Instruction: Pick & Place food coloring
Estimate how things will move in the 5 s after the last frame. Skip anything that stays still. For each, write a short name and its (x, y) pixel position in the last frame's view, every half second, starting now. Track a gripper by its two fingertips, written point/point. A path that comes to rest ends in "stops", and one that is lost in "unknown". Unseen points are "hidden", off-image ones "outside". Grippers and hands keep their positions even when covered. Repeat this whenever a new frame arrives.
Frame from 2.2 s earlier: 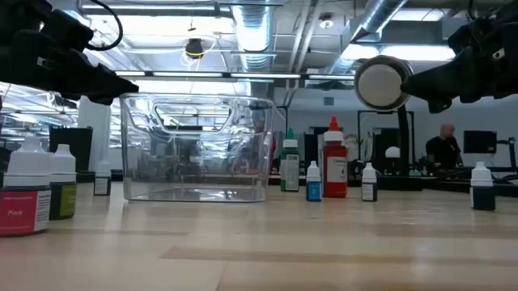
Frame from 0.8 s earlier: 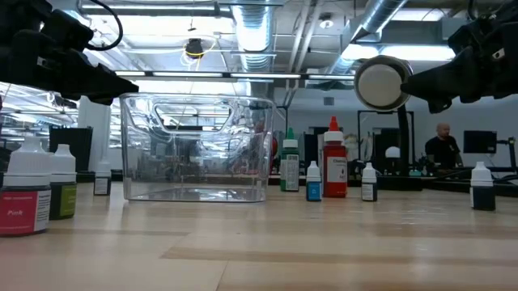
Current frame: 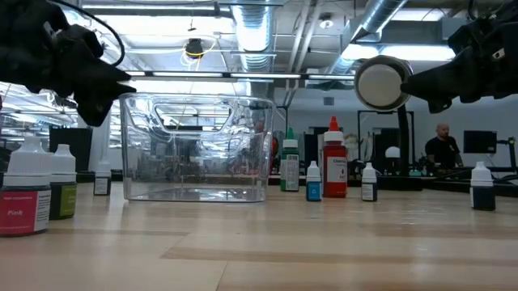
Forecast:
small dark food coloring bottle: (103, 177) (103, 177) (103, 177) (103, 177) (103, 177) (98, 177) (92, 177) (92, 169) (89, 132) (124, 67) (179, 58)
robot's left gripper: (134, 90)/(129, 79) (136, 68)/(128, 58) (96, 122)/(81, 118) (106, 153)/(88, 156) (116, 162)/(95, 166) (113, 172)/(91, 176) (107, 173)/(91, 175) (102, 172)/(96, 172) (102, 126)/(97, 125) (133, 53)/(131, 50) (188, 52)/(188, 49)

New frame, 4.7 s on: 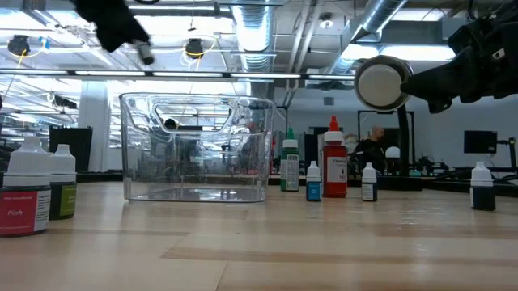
small dark food coloring bottle: (142, 48) (204, 65) (227, 110) (212, 146) (202, 165) (202, 171) (196, 179) (191, 184) stops
robot's left gripper: (153, 44)/(152, 41) (213, 62)/(213, 60) (239, 107)/(240, 107) (214, 146)/(216, 146) (207, 167)/(209, 168) (207, 166)/(209, 168) (207, 165)/(211, 168) (209, 167)/(213, 169) (223, 148)/(227, 148) (224, 86)/(223, 84) (152, 64)/(138, 60)

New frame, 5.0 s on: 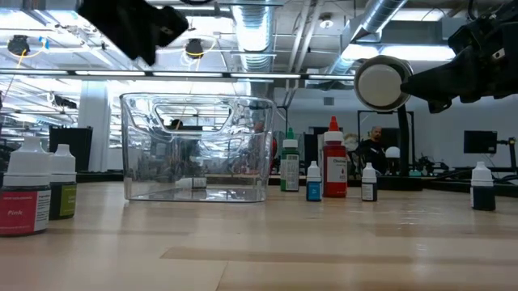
small green food coloring bottle: hidden hidden hidden hidden hidden hidden hidden hidden (178, 60) (212, 80) (247, 114)
robot's left gripper: (152, 64)/(138, 60) (76, 61)/(52, 52) (54, 127)/(29, 125) (59, 152)/(34, 153) (62, 173)/(36, 177) (49, 176)/(39, 178) (48, 138)/(38, 138) (135, 62)/(130, 59) (188, 59)/(188, 56) (226, 76)/(227, 74) (254, 113)/(255, 111)

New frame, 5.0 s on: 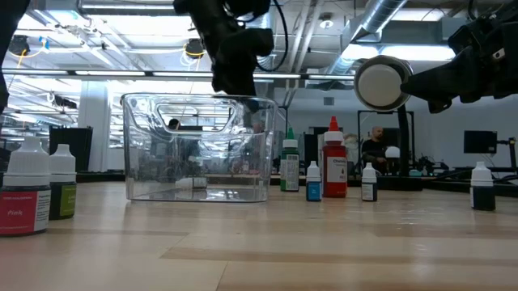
small green food coloring bottle: (247, 114) (233, 141) (229, 155) (230, 158) (228, 159) (226, 167) (226, 174) stops
robot's left gripper: (254, 113)/(255, 111) (242, 137)/(242, 137) (236, 158)/(235, 159) (242, 152)/(241, 153) (234, 156)/(230, 157) (234, 169)/(230, 170) (237, 168)/(232, 169) (239, 166)/(231, 168) (213, 146)/(206, 145) (207, 148)/(206, 149) (201, 164)/(199, 166)

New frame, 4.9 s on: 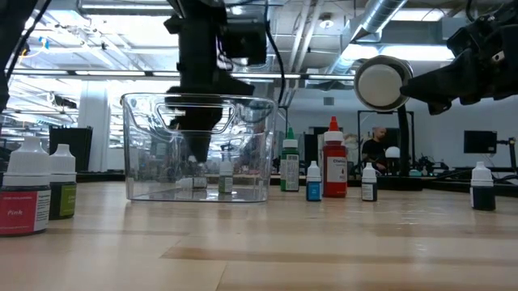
small dark food coloring bottle: (192, 184) (192, 184) (196, 184) (199, 184) (200, 185) (203, 185) (219, 185) (230, 185) (227, 184) (226, 184) (220, 184)
clear plastic bin: (198, 148) (198, 148) (204, 148) (209, 149) (209, 149) (210, 149) (210, 149) (210, 149) (210, 149) (207, 148) (196, 148)
robot's left gripper: (201, 161)/(199, 162) (193, 166)/(190, 169) (195, 178)/(193, 181) (198, 182)/(196, 185) (199, 182)/(198, 183) (199, 179)/(199, 179) (199, 178)/(198, 179) (220, 163)/(214, 165) (256, 154)/(247, 159) (245, 169)/(226, 176) (239, 175)/(219, 182)

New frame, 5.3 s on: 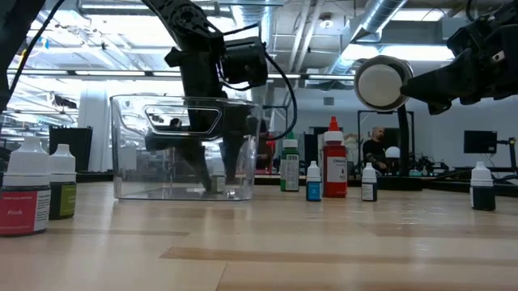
small dark food coloring bottle: (211, 184) (199, 184) (197, 184) (195, 183) (191, 183) (191, 183) (197, 183) stops
robot's left gripper: (229, 184)/(208, 190) (220, 187)/(209, 190) (217, 188)/(212, 190) (223, 181)/(213, 187) (213, 172)/(210, 176) (208, 173)/(208, 176) (213, 149)/(216, 149) (211, 139)/(221, 133) (203, 58)/(184, 53) (33, 33)/outside outside

